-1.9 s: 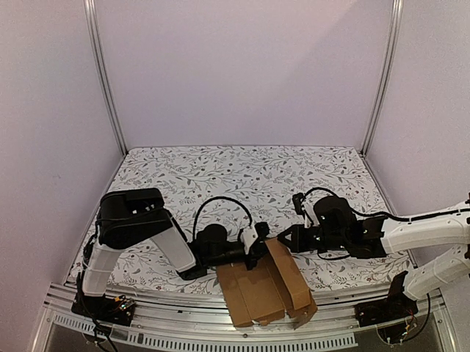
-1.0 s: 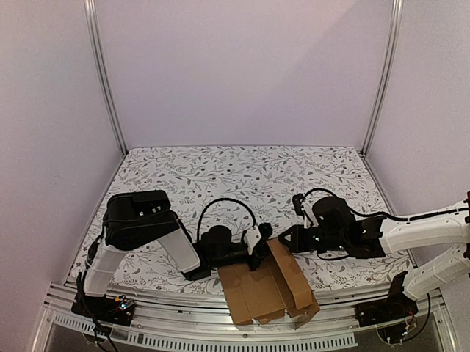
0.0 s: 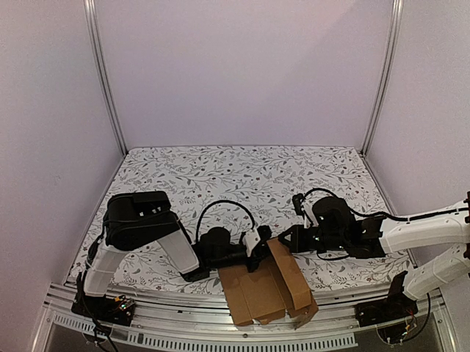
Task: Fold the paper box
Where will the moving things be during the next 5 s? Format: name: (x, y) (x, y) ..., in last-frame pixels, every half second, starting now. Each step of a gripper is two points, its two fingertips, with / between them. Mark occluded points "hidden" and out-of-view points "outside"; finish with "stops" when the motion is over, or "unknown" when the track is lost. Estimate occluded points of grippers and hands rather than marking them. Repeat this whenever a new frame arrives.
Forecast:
brown cardboard box: (270, 282) (271, 281) (267, 270) (262, 256) (260, 254) (261, 255) (260, 254) (264, 241) (265, 229) (259, 218) (256, 197)
robot's left gripper: (277, 244)/(278, 247) (278, 245)/(279, 246) (262, 232)/(263, 233) (243, 221)/(244, 222) (235, 226)/(236, 226) (235, 227)/(236, 227) (234, 228)/(235, 229) (241, 217)/(242, 217) (240, 207)/(241, 207) (231, 200)/(232, 200) (230, 187)/(231, 187)
robot's right gripper: (279, 238)/(279, 238) (277, 237)/(281, 237) (285, 222)/(295, 220) (304, 225)/(308, 224) (303, 234)/(303, 234) (298, 237)/(298, 237) (293, 238)/(294, 238) (293, 209)/(293, 209) (288, 198)/(288, 198) (296, 195)/(296, 195) (314, 197)/(314, 197)

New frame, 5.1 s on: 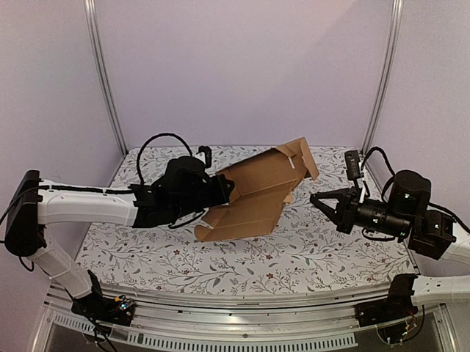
brown cardboard box: (256, 190) (257, 180) (256, 176) (255, 176) (254, 174) (252, 178) (246, 180) (240, 189) (236, 195) (234, 196) (229, 197)
robot's left gripper: (231, 184)/(232, 183) (233, 179)/(233, 178) (232, 176)/(233, 175) (235, 177)/(236, 176) (234, 176)/(235, 176) (230, 173)/(230, 172) (222, 167)/(223, 167) (220, 170)/(221, 170) (220, 170)/(221, 170) (219, 172)/(220, 172) (213, 173)/(214, 173)
robot's right gripper: (311, 197)/(311, 197) (292, 180)/(292, 180) (296, 168)/(296, 168) (294, 157)/(294, 157) (287, 162)/(287, 161) (293, 171)/(297, 168) (327, 187)/(333, 180) (331, 175)/(339, 163) (303, 187)/(312, 175) (288, 186)/(295, 177) (273, 186)/(281, 178)

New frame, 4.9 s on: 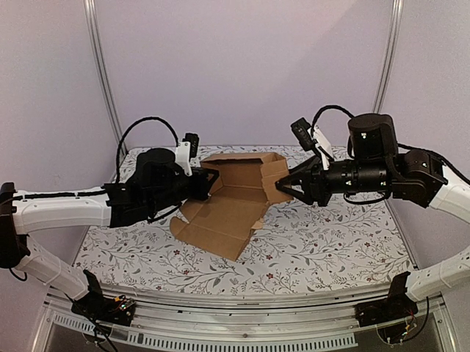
brown cardboard box: (231, 198) (225, 193) (225, 195) (226, 195) (228, 194) (227, 194) (227, 192) (229, 191) (230, 191) (233, 198) (235, 207)
robot's left gripper: (215, 173)/(216, 173) (208, 171)/(209, 171) (204, 173)/(205, 173) (201, 174)/(203, 174) (201, 175)/(202, 175) (198, 176)/(199, 176) (197, 175)/(198, 175) (198, 177)/(204, 177) (197, 178)/(209, 178) (189, 175)/(206, 175) (186, 176)/(206, 179)
robot's right gripper: (276, 186)/(283, 178) (264, 183)/(273, 177) (255, 184)/(266, 178) (253, 172)/(266, 168) (253, 170)/(265, 167) (253, 169)/(262, 167) (259, 165)/(260, 165) (259, 160)/(260, 160) (258, 161)/(259, 160) (255, 165)/(257, 164) (263, 180)/(264, 180)

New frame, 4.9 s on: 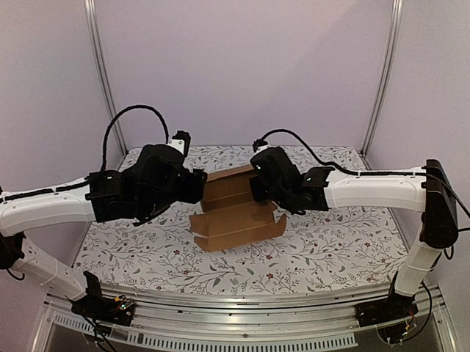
brown cardboard box: (235, 205) (232, 223) (231, 240) (233, 256) (234, 264) stops
robot's left gripper: (187, 174)/(207, 177) (189, 175)/(207, 182) (209, 187)/(224, 194) (217, 202)/(230, 207) (225, 210)/(237, 215) (226, 212)/(237, 217) (228, 213)/(240, 217) stops
robot's right gripper: (261, 176)/(262, 176) (249, 188)/(249, 188) (232, 205)/(232, 205) (235, 221)/(235, 220) (234, 227)/(235, 225) (232, 230)/(238, 223) (237, 234)/(244, 224) (235, 237)/(242, 229) (235, 231)/(240, 226) (236, 227)/(236, 227) (234, 232)/(241, 225)

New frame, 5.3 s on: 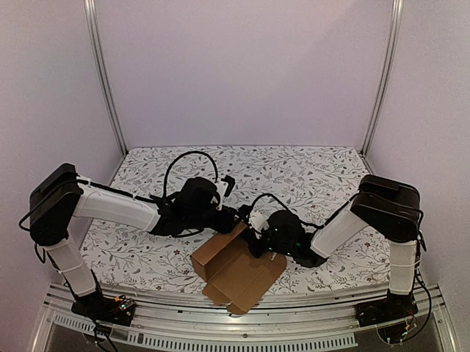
brown cardboard box: (236, 266) (240, 268) (266, 269) (293, 258) (291, 249) (285, 246) stops
robot's left gripper: (230, 214)/(242, 218) (229, 213)/(241, 217) (211, 186)/(224, 191) (186, 182)/(200, 188) (178, 186)/(192, 193) (174, 186)/(188, 192) (173, 187)/(189, 194) (194, 195)/(210, 205) (242, 208)/(253, 220) (259, 219)/(266, 230) (260, 224)/(266, 233)
robot's right gripper: (239, 232)/(241, 230) (241, 233)/(241, 233) (253, 242)/(254, 241) (286, 238)/(286, 237) (278, 229)/(277, 228) (275, 233)/(274, 229) (272, 231)/(271, 220) (285, 195)/(289, 177) (323, 185)/(347, 161) (329, 195)/(356, 175) (327, 194)/(354, 176)

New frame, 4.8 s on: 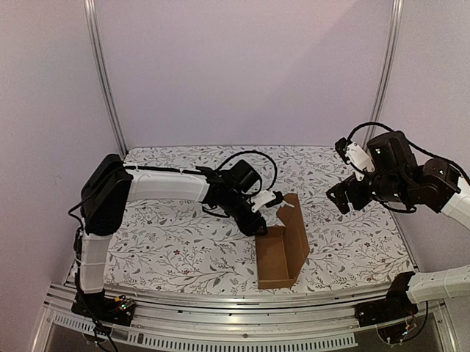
brown cardboard box: (282, 246) (281, 246) (280, 243) (282, 229) (265, 214) (258, 213) (257, 216) stops
robot's left gripper: (260, 224)/(265, 234) (261, 224)/(266, 232) (262, 227)/(264, 230) (249, 227)/(250, 227) (225, 222)/(226, 222) (225, 234)/(226, 234) (219, 236)/(229, 236) (217, 219)/(233, 221) (204, 198)/(220, 204) (204, 196)/(218, 205) (202, 187)/(216, 195)
robot's right gripper: (328, 194)/(355, 175) (326, 195)/(353, 176) (325, 195)/(352, 176) (319, 194)/(346, 177) (307, 191)/(336, 183) (295, 204)/(323, 200) (287, 203)/(314, 198) (285, 215)/(310, 206) (289, 221)/(306, 213) (293, 214)/(300, 210) (294, 215)/(294, 215)

